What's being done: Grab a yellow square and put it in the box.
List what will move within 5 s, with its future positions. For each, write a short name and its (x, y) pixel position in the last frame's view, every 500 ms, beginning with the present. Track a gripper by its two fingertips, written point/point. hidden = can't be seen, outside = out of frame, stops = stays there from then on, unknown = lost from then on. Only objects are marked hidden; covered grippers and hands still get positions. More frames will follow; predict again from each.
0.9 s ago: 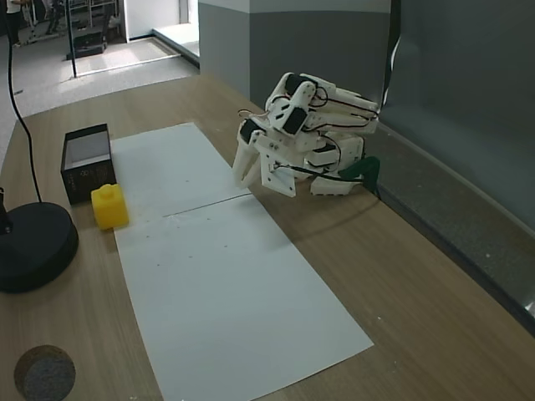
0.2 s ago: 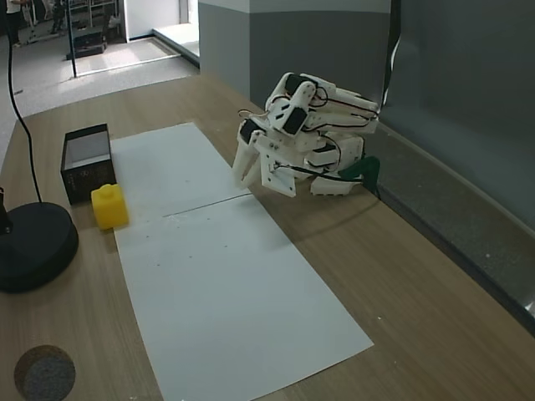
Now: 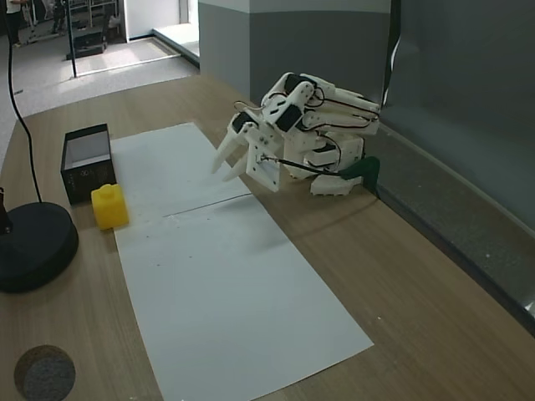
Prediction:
yellow block: (110, 206) (110, 206) (110, 206) (110, 206) (110, 206) (110, 206) (114, 204) (102, 166) (90, 66) (91, 99) (92, 132)
gripper: (223, 181)/(217, 176) (190, 85)/(180, 53) (154, 128)/(117, 113) (129, 167)/(88, 166) (125, 190)/(86, 191) (127, 195)/(88, 198) (126, 203)/(103, 204) (106, 166)/(83, 162) (96, 73)/(83, 60) (98, 124)/(82, 114) (103, 130)/(78, 115)

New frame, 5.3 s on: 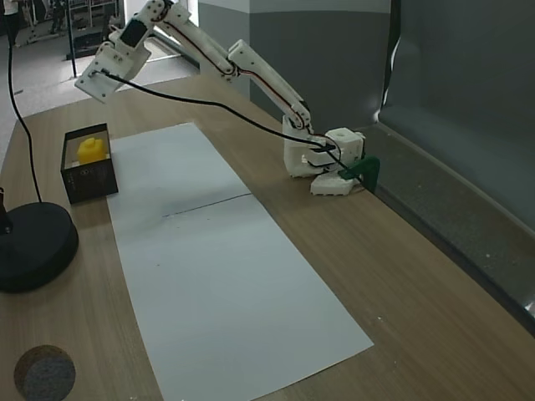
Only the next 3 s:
gripper: (97, 98)/(87, 91) (168, 19)/(158, 6) (240, 36)/(240, 36) (239, 70)/(239, 70) (212, 136)/(212, 136) (218, 184)/(218, 184) (242, 191)/(242, 191)

